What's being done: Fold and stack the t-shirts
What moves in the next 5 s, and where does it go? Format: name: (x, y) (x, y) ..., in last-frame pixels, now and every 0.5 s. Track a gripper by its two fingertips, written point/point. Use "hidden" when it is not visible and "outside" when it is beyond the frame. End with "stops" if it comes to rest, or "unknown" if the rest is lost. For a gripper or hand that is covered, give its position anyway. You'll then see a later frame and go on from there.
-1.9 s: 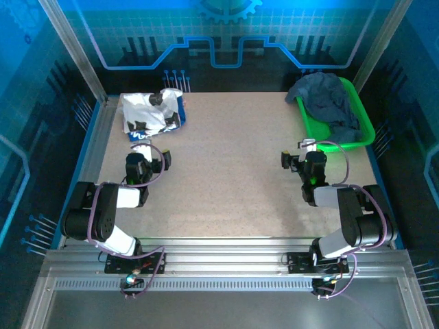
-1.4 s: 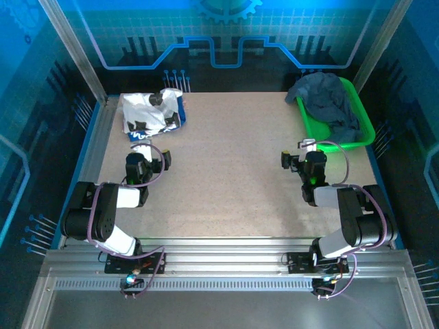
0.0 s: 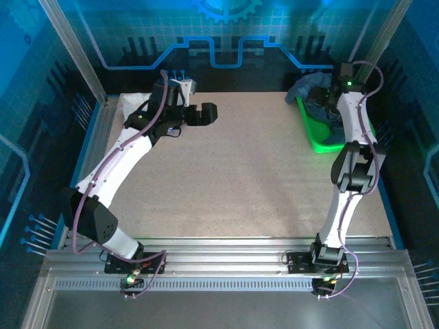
dark blue t-shirt: (327, 105) (325, 104) (324, 103) (317, 75) (279, 39) (227, 106) (209, 167) (209, 167) (209, 167) (209, 164) (207, 154)
robot's left gripper: (191, 111)/(214, 111) (189, 129)/(211, 126) (175, 128)/(198, 123) (172, 119)/(194, 114) (154, 104)/(177, 97) (137, 112)/(160, 104) (161, 166)/(183, 160) (156, 192)/(174, 182) (164, 188)/(176, 180) (173, 181)/(173, 181) (156, 145)/(156, 145)
robot's right gripper: (311, 102)/(333, 112) (323, 118)/(341, 130) (333, 125)/(333, 125) (328, 72)/(328, 73) outside (228, 101)/(233, 105) (259, 150)/(279, 157) (239, 213)/(257, 210) (237, 213)/(254, 210) (250, 206)/(251, 206) (265, 162)/(266, 162)

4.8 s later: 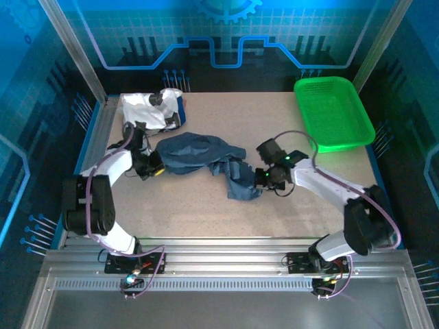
dark blue t-shirt: (209, 160) (204, 145) (214, 128) (223, 110) (233, 130) (231, 146) (223, 148) (231, 146) (238, 144) (245, 143) (246, 144)
robot's left gripper: (162, 170)/(162, 170) (141, 110)/(142, 110) (119, 56)/(119, 56) (120, 51)/(120, 51) (126, 51)/(126, 51) (144, 80)/(145, 79) (129, 101)/(145, 86) (139, 141)/(157, 128) (137, 145)/(156, 133) (144, 160)/(162, 147) (169, 161)/(188, 154)
robot's right gripper: (260, 186)/(261, 186) (291, 122)/(291, 122) (324, 74)/(325, 75) (330, 72)/(331, 73) (343, 75)/(344, 75) (306, 58)/(307, 58) (246, 105)/(269, 107) (233, 200)/(254, 198) (255, 189)/(256, 189) (300, 175)/(300, 174) (305, 165)/(317, 160)

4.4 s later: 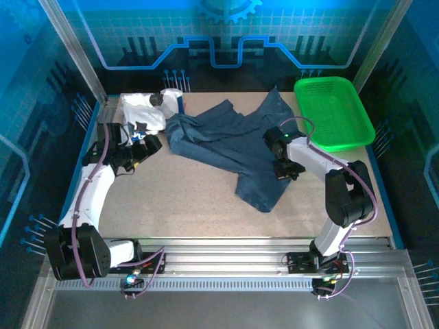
dark blue t-shirt: (244, 143) (246, 144) (248, 145) (250, 146) (250, 146) (250, 146) (249, 146) (249, 145) (245, 128) (222, 97) (231, 100)
robot's left gripper: (141, 158)/(159, 145) (166, 161)/(185, 153) (179, 156)/(191, 156) (183, 156)/(194, 159) (183, 155)/(189, 157) (182, 156)/(182, 156) (167, 156)/(167, 156) (161, 163)/(162, 163) (143, 101)/(143, 101) (91, 15)/(92, 15) (106, 15)/(106, 15)
robot's right gripper: (292, 176)/(292, 176) (308, 167)/(314, 164) (282, 166)/(303, 168) (276, 185)/(294, 192) (276, 195)/(292, 202) (281, 197)/(296, 204) (286, 199)/(299, 208) (293, 201)/(293, 201) (320, 123)/(320, 124) (365, 62)/(365, 62) (372, 36)/(373, 36)

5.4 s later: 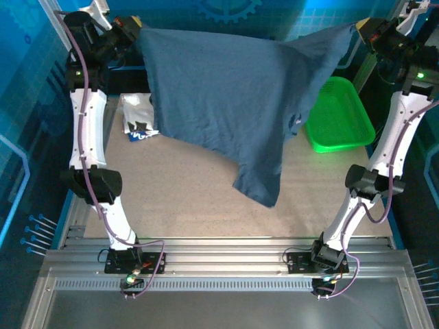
dark blue t-shirt: (235, 94) (230, 58) (224, 128) (229, 160) (226, 166) stops
robot's left gripper: (136, 21)/(136, 21) (119, 11)/(119, 11) (145, 154)/(145, 153) (135, 195)/(135, 195) (125, 211)/(135, 197) (129, 203)/(138, 185) (134, 208)/(142, 191) (135, 208)/(138, 202) (136, 206)/(136, 206) (138, 206)/(142, 197) (140, 209)/(148, 194)
robot's right gripper: (358, 25)/(358, 26) (365, 28)/(365, 28) (313, 180)/(313, 180) (315, 200)/(315, 200) (313, 198)/(321, 211) (291, 201)/(301, 212) (287, 212)/(293, 220) (289, 212)/(290, 214) (296, 208)/(296, 208) (297, 212)/(297, 213) (296, 217)/(296, 217)

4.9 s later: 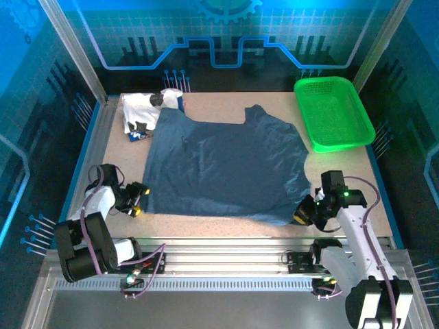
dark blue t-shirt: (225, 168) (225, 168) (225, 169) (225, 169) (225, 169) (225, 168) (226, 168) (227, 167) (228, 163) (230, 159) (229, 158)
robot's left gripper: (140, 207)/(147, 193) (142, 211)/(146, 202) (143, 210)/(143, 210) (143, 210)/(143, 210) (143, 209)/(143, 209) (146, 203)/(146, 203) (148, 192)/(148, 192) (147, 187)/(147, 187) (145, 174)/(145, 174) (146, 166)/(146, 166) (148, 164)/(148, 164)
robot's right gripper: (295, 216)/(296, 217) (297, 218)/(297, 218) (293, 213)/(302, 220) (297, 214)/(304, 221) (299, 214)/(303, 217) (305, 209)/(306, 209) (307, 205)/(308, 206) (306, 205)/(307, 206) (309, 185)/(309, 185) (307, 171)/(308, 171) (303, 165)/(304, 165)

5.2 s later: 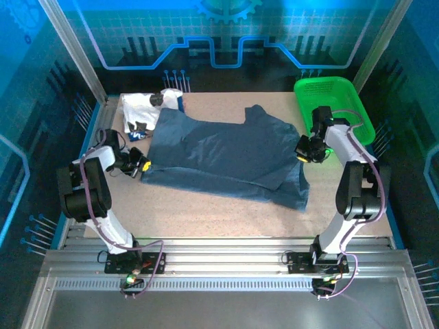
dark blue t-shirt: (228, 158) (228, 158) (228, 158) (228, 158) (228, 159) (230, 167) stops
robot's left gripper: (149, 164)/(149, 164) (141, 168)/(150, 151) (143, 167)/(155, 151) (157, 174)/(165, 164) (153, 180)/(160, 170) (148, 196)/(159, 182) (145, 185)/(155, 175) (145, 186)/(155, 179) (151, 180)/(154, 179) (151, 178)/(151, 178) (150, 176)/(150, 176)
robot's right gripper: (300, 158)/(301, 158) (287, 147)/(299, 153) (290, 179)/(307, 189) (290, 194)/(303, 202) (302, 198)/(302, 198) (303, 199)/(310, 203) (298, 176)/(311, 182) (295, 171)/(308, 176) (292, 167)/(304, 172) (287, 162)/(298, 166) (286, 160)/(293, 163)

